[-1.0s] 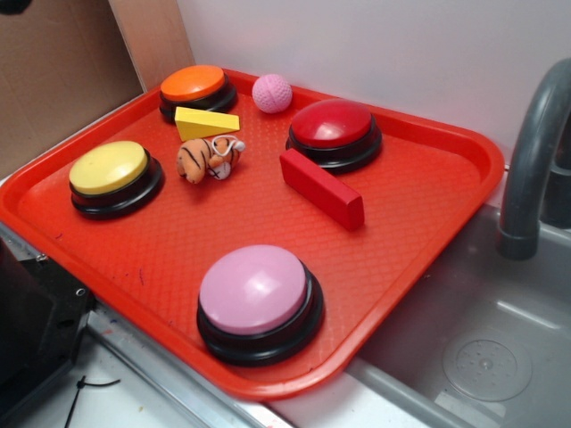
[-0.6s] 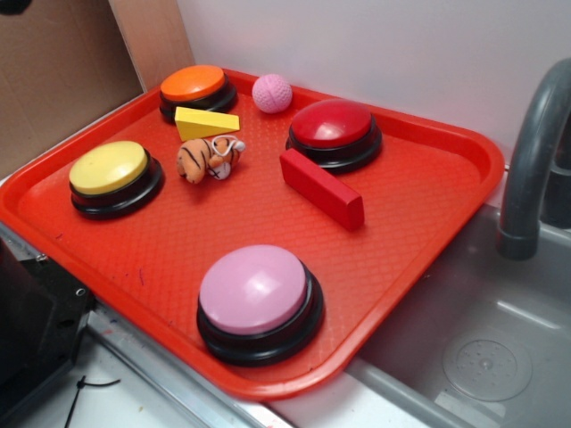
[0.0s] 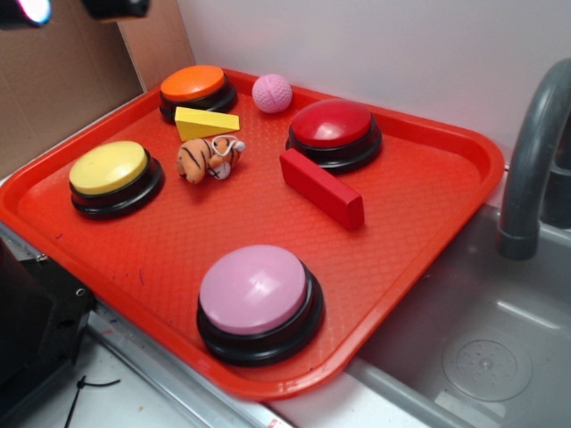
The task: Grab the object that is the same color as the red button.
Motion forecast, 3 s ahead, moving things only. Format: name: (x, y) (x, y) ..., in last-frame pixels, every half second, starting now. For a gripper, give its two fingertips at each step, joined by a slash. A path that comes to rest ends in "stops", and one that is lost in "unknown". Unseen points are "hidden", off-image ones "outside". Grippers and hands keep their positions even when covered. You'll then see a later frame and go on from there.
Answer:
red rectangular block: (322, 188) (322, 188) (322, 188) (323, 188) (298, 166) (230, 110) (163, 54)
robot's right gripper: (47, 22)/(126, 12) (197, 90)/(277, 57) (288, 176)/(364, 154) (307, 202)/(380, 182) (314, 201)/(362, 187) (271, 135)/(311, 125) (184, 52)/(220, 48)

